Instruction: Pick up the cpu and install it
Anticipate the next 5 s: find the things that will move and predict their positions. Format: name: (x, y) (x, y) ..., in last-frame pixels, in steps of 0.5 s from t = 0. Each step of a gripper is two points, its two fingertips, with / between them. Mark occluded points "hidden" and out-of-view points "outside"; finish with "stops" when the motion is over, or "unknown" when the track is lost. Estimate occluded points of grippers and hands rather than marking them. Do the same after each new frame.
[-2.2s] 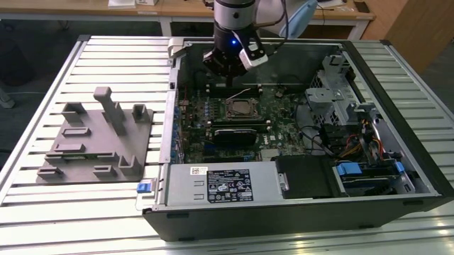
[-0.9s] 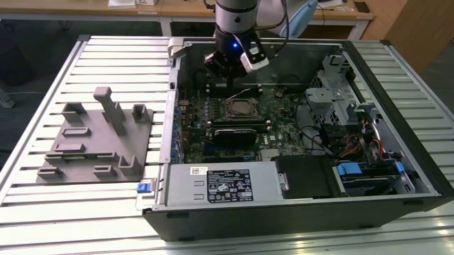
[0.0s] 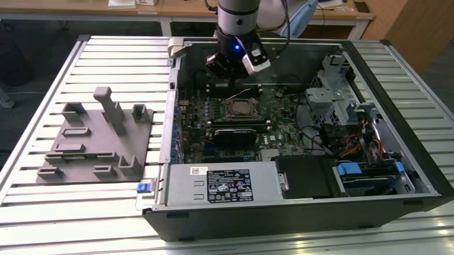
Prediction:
gripper: (231, 90)/(231, 90) (232, 91)/(232, 91) (232, 91)/(232, 91) (232, 91)/(232, 91) (233, 91)/(233, 91) (234, 92)/(234, 92) (235, 93)/(235, 93) (236, 93)/(236, 93) (238, 93)/(238, 93) stops

